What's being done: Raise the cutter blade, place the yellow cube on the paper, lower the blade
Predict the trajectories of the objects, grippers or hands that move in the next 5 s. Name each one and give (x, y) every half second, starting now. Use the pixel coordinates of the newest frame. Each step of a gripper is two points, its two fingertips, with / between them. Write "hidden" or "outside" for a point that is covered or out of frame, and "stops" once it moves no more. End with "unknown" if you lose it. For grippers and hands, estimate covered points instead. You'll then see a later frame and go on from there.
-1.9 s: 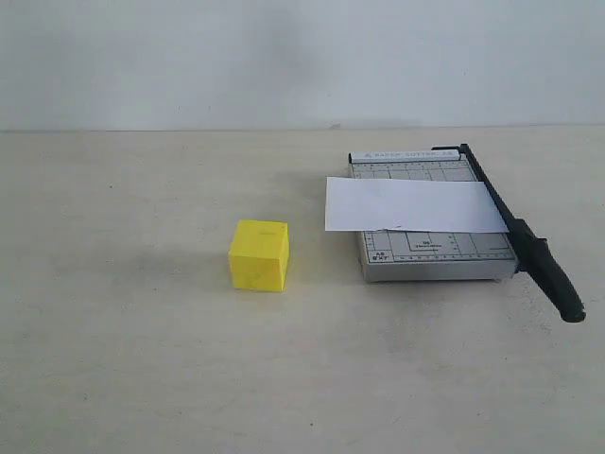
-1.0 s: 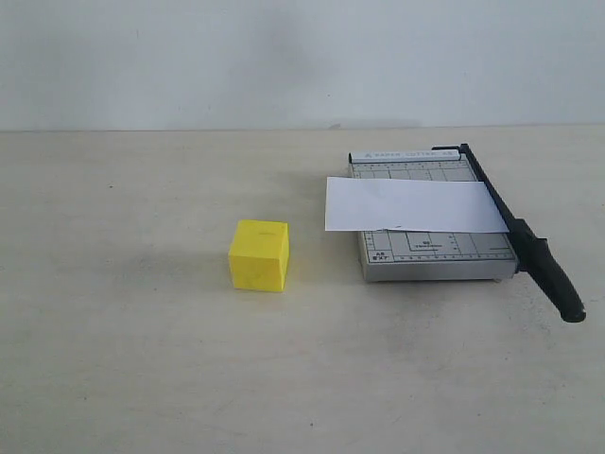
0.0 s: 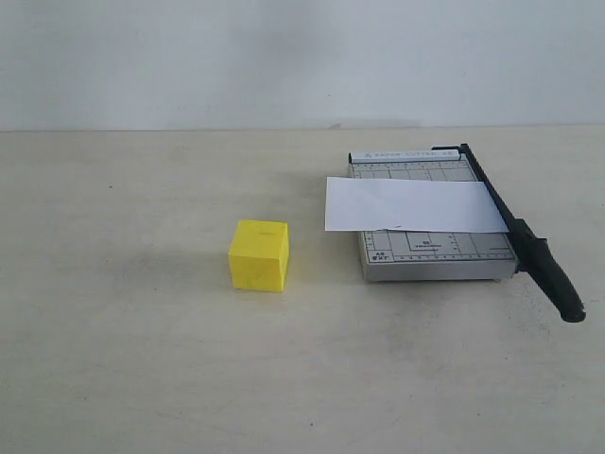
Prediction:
black cutter blade with handle: (525, 236) (525, 236) (525, 236) (525, 236) (525, 236) (525, 236) (525, 236) (525, 236) (525, 236) (527, 227) (537, 183)
robot's right gripper: outside outside outside outside (519, 183)/(582, 169) (458, 214)/(505, 194) (445, 227)/(488, 207) (451, 233)/(495, 216) (448, 229)/(495, 219) (462, 243)/(479, 240) (469, 148)/(487, 144)

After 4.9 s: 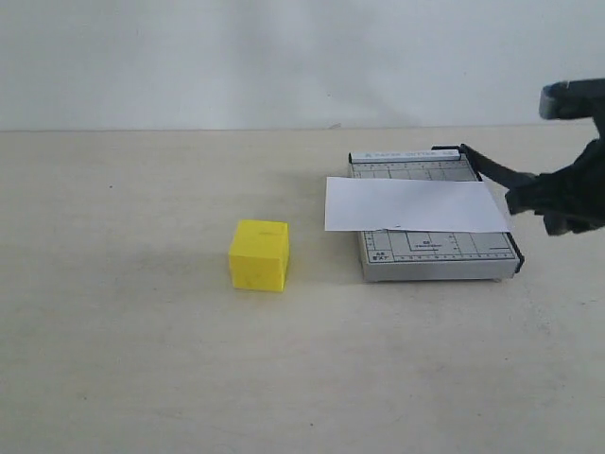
black cutter blade with handle: (537, 187) (540, 164) (541, 155) stops
robot's left gripper: outside outside outside outside outside outside outside outside (136, 95)/(140, 96) (332, 146)/(335, 148) (352, 162)/(355, 164)
robot's right gripper: (467, 177)/(485, 173) (466, 127)/(484, 123) (483, 40)/(532, 31) outside (601, 162)/outside outside stops

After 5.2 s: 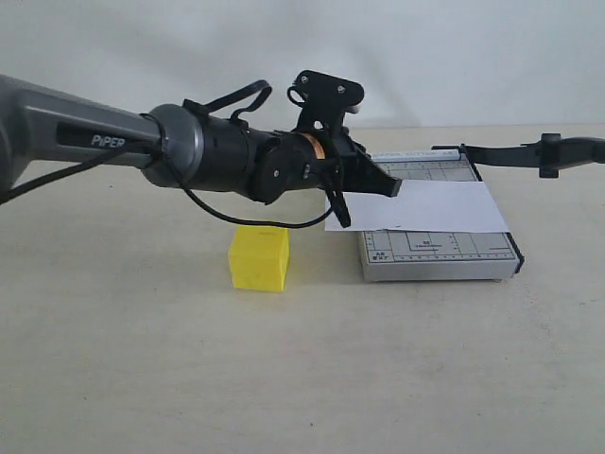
white paper strip: (413, 205) (413, 205) (413, 205) (413, 205) (415, 203) (419, 201) (419, 201) (419, 201) (419, 201) (419, 201) (428, 200)
robot's left gripper: (366, 164)/(369, 165) (392, 177)/(395, 178) (388, 195)/(391, 196) (389, 194)/(392, 195) (397, 190)/(400, 191) (401, 187)/(404, 188) (417, 173)/(420, 175) (380, 150)/(382, 152) (387, 180)/(390, 181) (386, 187)/(388, 189) (391, 195)/(394, 196)

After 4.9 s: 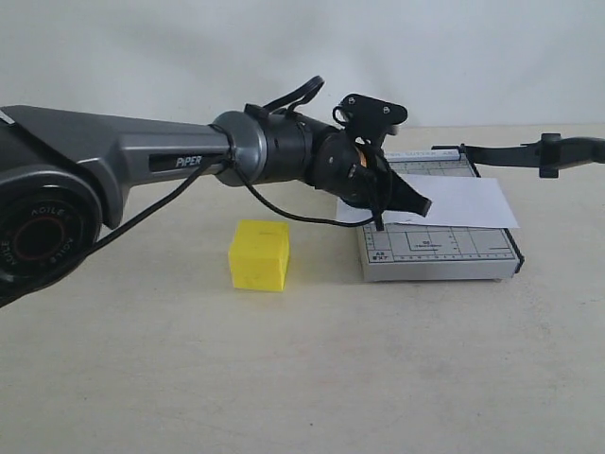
white paper strip: (424, 200) (443, 201) stops
robot's left gripper: (388, 196)/(391, 197) (417, 200)/(420, 201) (383, 147)/(398, 153) (220, 164)/(281, 176) (238, 178)/(303, 178) (225, 177)/(307, 179) (228, 212)/(307, 215) (205, 254)/(285, 263) (212, 243)/(289, 253) (227, 230)/(302, 238) (220, 248)/(295, 257)

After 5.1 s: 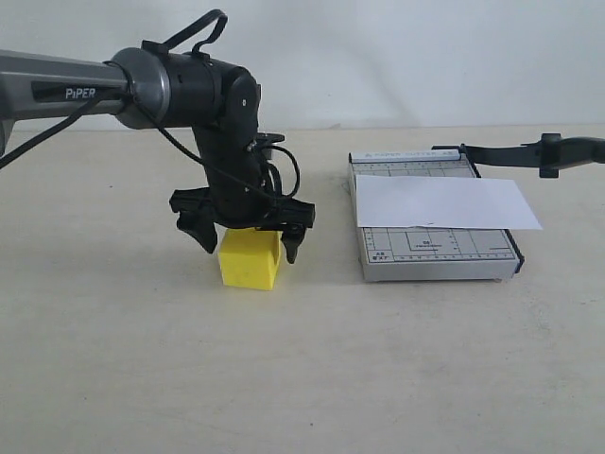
yellow cube: (250, 253) (285, 247) (326, 197) (405, 129) (404, 172) (404, 177) (405, 182) (406, 187) (417, 189) stops
robot's left gripper: (221, 248)/(296, 256) (244, 252)/(292, 256) (317, 196)/(364, 186) (391, 122)/(443, 110) (393, 164)/(444, 159) (391, 172)/(440, 168) (388, 184)/(436, 181) (390, 173)/(442, 170) (398, 128)/(448, 120) (379, 114)/(383, 114) (369, 86)/(373, 86)

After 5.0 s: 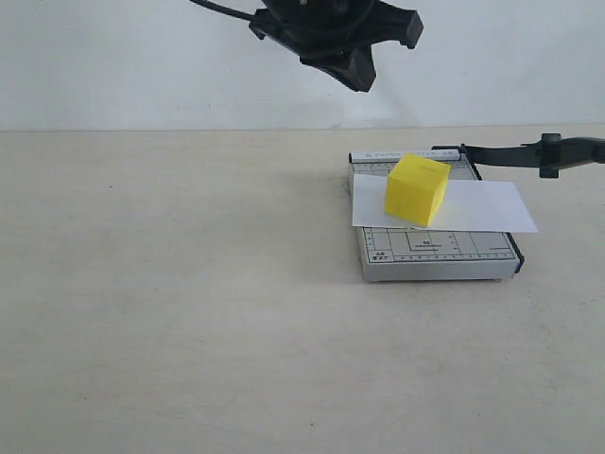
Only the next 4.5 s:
robot's left gripper: (369, 86)/(373, 86) (397, 73)/(402, 73) outside outside outside stops

